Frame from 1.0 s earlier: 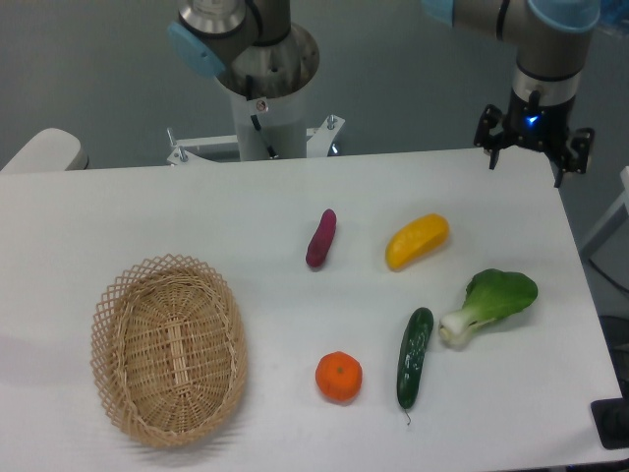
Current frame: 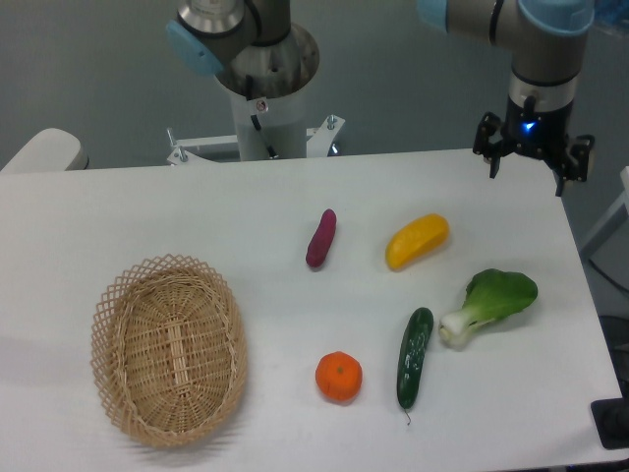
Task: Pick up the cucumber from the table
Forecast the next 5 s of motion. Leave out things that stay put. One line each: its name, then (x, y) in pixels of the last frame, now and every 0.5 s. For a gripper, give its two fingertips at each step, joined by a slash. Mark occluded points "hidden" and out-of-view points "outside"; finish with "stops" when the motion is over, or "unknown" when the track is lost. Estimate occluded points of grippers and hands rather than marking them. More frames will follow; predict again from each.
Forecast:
dark green cucumber: (414, 358) (414, 358) (414, 358) (414, 358) (414, 358) (414, 358) (413, 358) (414, 358) (430, 346) (465, 303) (490, 268)
gripper: (558, 191)/(497, 175) (540, 211)/(482, 193) (485, 262)/(426, 252) (442, 317)/(386, 308) (441, 338)/(387, 327) (438, 350)/(387, 337) (424, 350)/(398, 343) (422, 350)/(406, 346) (434, 344)/(422, 340) (474, 301)/(461, 295) (508, 255)/(496, 248)

